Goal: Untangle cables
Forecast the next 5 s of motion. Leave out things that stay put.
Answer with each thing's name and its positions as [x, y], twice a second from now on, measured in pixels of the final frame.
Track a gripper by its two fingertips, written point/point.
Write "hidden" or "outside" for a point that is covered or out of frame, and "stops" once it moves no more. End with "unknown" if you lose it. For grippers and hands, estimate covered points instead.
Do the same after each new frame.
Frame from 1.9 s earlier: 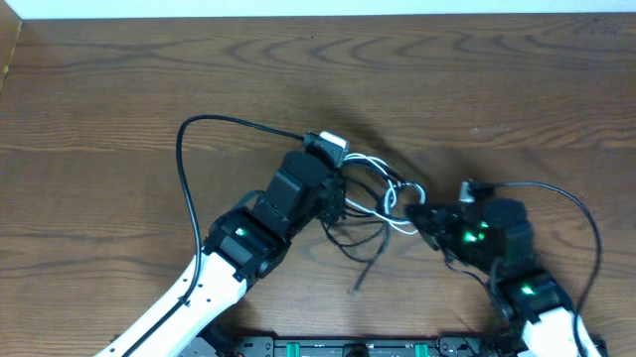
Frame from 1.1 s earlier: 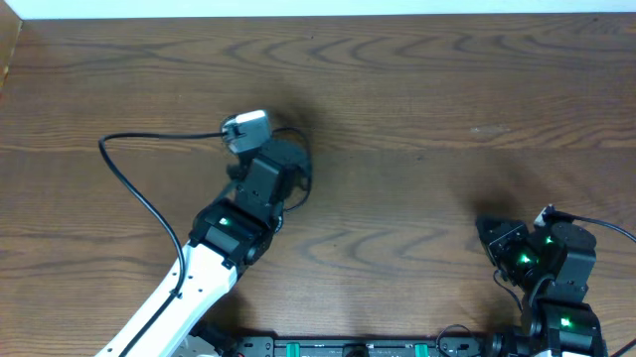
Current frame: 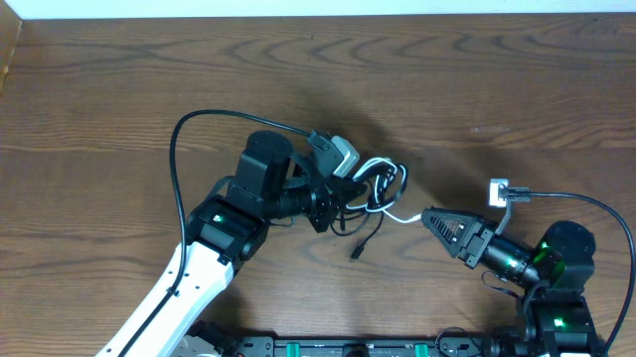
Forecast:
black cable: [368, 200] [376, 220] [376, 228] [358, 240] [367, 248] [367, 244] [360, 229] [364, 228] [376, 224] [359, 236] [357, 240]
white cable: [381, 188] [386, 213] [385, 227] [373, 239] [384, 245] [378, 239] [375, 224] [379, 214] [388, 198] [379, 225] [380, 240]
robot's left gripper: [366, 188]/[367, 189] [370, 208]/[370, 210] [373, 215]/[373, 217] [380, 210]/[381, 212] [390, 237]/[390, 240] [381, 210]/[381, 213] [384, 177]/[384, 179] [379, 182]/[380, 184] [377, 173]/[378, 175] [365, 185]/[366, 187] [364, 231]/[364, 233]
robot's right gripper: [423, 213]/[429, 212] [432, 199]/[436, 203] [415, 207]/[416, 211] [390, 231]/[393, 235] [397, 210]/[401, 216] [393, 212]/[397, 212] [381, 229]/[385, 227] [396, 220]/[407, 224] [399, 218]/[411, 221] [414, 209]/[425, 215] [417, 207]/[429, 213]

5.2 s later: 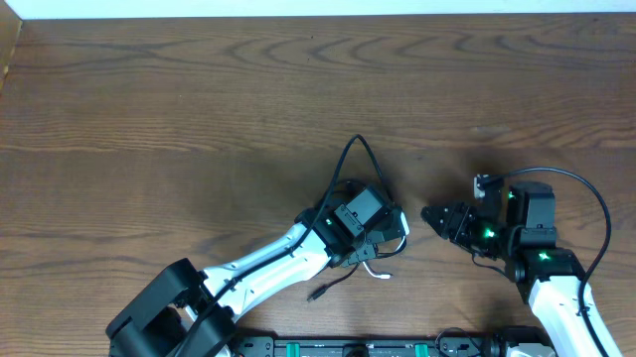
black cable: [360, 240] [366, 243] [364, 237] [353, 225] [347, 220] [344, 216] [348, 214] [349, 213] [352, 204] [378, 198] [404, 201]
white cable: [384, 242] [390, 245] [381, 235] [359, 216] [355, 211] [354, 207] [359, 202] [359, 198] [359, 191] [389, 192] [416, 201]
robot's left gripper: [365, 235]/[366, 236] [375, 217]/[376, 219] [371, 230]/[371, 232] [346, 215]/[346, 217] [346, 208]/[346, 209] [354, 210]/[355, 211] [358, 213]/[358, 215] [365, 222]/[365, 224] [343, 188]/[343, 189] [297, 161]/[298, 163] [303, 164]/[306, 172]
robot's right gripper: [424, 213]/[437, 222] [421, 218]/[437, 228] [408, 212]/[419, 217] [404, 214]/[415, 196] [404, 216]/[402, 208] [371, 220]/[371, 221] [371, 194]/[372, 199] [370, 189]/[370, 189] [397, 212]/[397, 212] [448, 214]/[448, 214] [446, 181]/[446, 181]

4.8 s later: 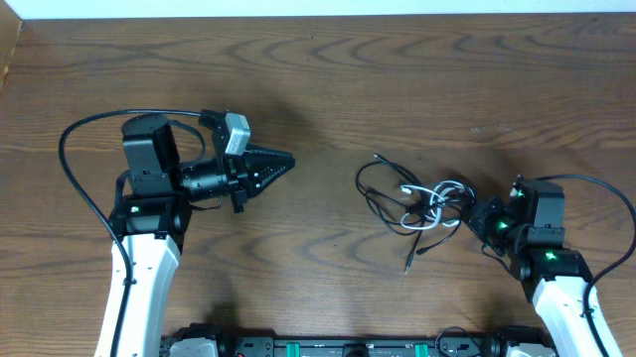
black cable: [410, 204] [394, 196] [391, 203] [391, 205] [391, 206] [391, 206] [391, 204] [390, 202] [390, 199] [363, 186] [330, 172]
white cable: [433, 205] [391, 195] [390, 202] [390, 202] [393, 202] [395, 201] [395, 198] [394, 194] [393, 190] [365, 178] [330, 164]
robot's left gripper: [293, 160]/[294, 162] [306, 166]/[309, 175] [323, 173]/[333, 204] [353, 173]/[380, 210] [353, 162]/[387, 187] [350, 167]/[386, 193] [361, 169]/[399, 189] [365, 162]/[403, 177] [389, 160]/[406, 168] [354, 148]/[355, 149] [308, 146]/[310, 145]
robot's right gripper: [466, 207]/[466, 207] [421, 187]/[421, 187] [413, 192]/[413, 192] [412, 192]/[412, 192] [412, 194]/[412, 194] [412, 194]/[412, 194] [412, 194]/[412, 194] [412, 194]/[412, 194] [412, 194]/[412, 194] [412, 198]/[417, 199] [376, 206]/[403, 206]

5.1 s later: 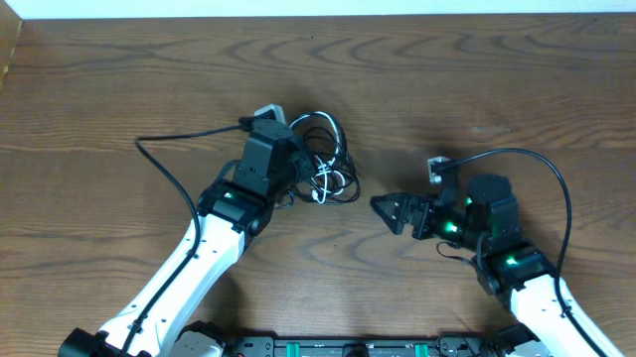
black cable: [323, 169] [340, 179] [371, 205] [383, 205] [375, 194] [357, 188] [342, 171] [373, 168] [381, 173] [369, 183] [362, 188]
white cable: [323, 162] [341, 170] [370, 197] [366, 207] [349, 190] [343, 182] [338, 172] [363, 178] [370, 188] [363, 183] [355, 187]
robot's left gripper: [306, 148]/[308, 147] [330, 162]/[331, 162] [369, 186]/[370, 186] [349, 197]/[350, 197] [325, 168]/[326, 169] [314, 148]/[315, 148] [336, 142]/[337, 141] [366, 153]/[367, 154] [387, 159]/[388, 160] [352, 145]/[353, 146] [325, 164]/[326, 163]
robot's right gripper: [372, 200]/[400, 200] [361, 192]/[396, 186] [376, 181]/[412, 181] [408, 184]/[439, 193] [406, 172]/[444, 180] [389, 184]/[394, 182] [377, 190]/[395, 192] [379, 179]/[396, 192] [374, 197]/[392, 210] [390, 200]/[412, 213] [404, 190]/[436, 207]

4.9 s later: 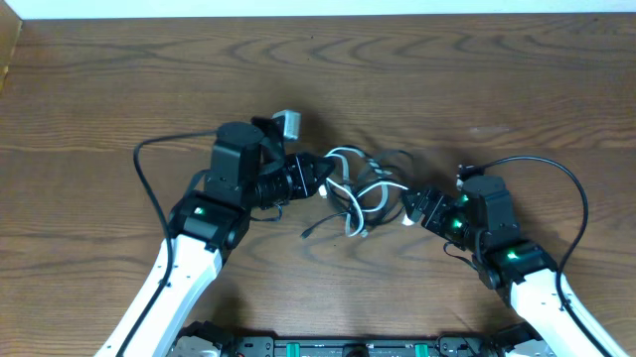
black cable: [364, 191] [354, 177] [374, 175] [378, 181] [346, 177] [336, 175] [338, 175] [340, 175] [344, 176] [352, 180] [369, 182]
white cable: [359, 188] [341, 179] [356, 190] [360, 195] [344, 173] [345, 167] [349, 169] [351, 170] [341, 167] [310, 160] [312, 151]
robot's left gripper: [330, 165]/[331, 164] [334, 144]/[335, 143] [363, 166]/[364, 166] [365, 171]/[366, 171] [328, 128]/[329, 127] [322, 124]/[322, 122] [325, 125]/[325, 123] [333, 130]/[333, 128] [330, 129]/[331, 127] [261, 112]/[262, 110] [258, 109]/[259, 107]
robot's right gripper: [405, 193]/[434, 210] [395, 200]/[427, 216] [395, 204]/[403, 209] [397, 196]/[400, 199] [391, 211]/[409, 230] [373, 197]/[388, 236] [363, 179]/[368, 221] [361, 183]/[362, 212] [362, 194]/[362, 194] [376, 200]/[376, 200] [434, 206]/[434, 206]

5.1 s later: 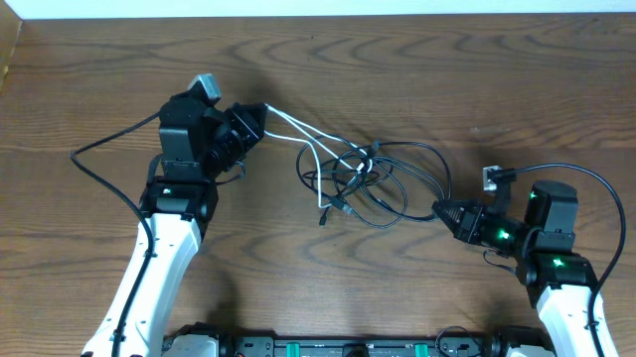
black cable: [374, 182] [368, 187] [403, 192] [400, 192] [401, 195] [405, 198] [405, 199] [405, 199] [405, 199] [405, 198] [403, 194]
white cable: [316, 150] [311, 149] [350, 158] [360, 176] [368, 189] [373, 192] [374, 191] [374, 191] [373, 188] [369, 182] [364, 181]
robot's left gripper: [262, 106]/[263, 105] [260, 94]/[261, 93] [306, 109]/[314, 115] [309, 154]/[343, 166] [317, 160]/[362, 177] [357, 176]/[386, 193] [377, 171]/[407, 194] [383, 178]/[405, 196] [393, 180]/[409, 195] [395, 182]/[409, 196] [393, 175]/[394, 176]
robot's right gripper: [436, 206]/[436, 206] [430, 216]/[430, 216] [452, 217]/[452, 217] [440, 205]/[440, 205] [442, 210]/[442, 210] [447, 214]/[447, 214] stops

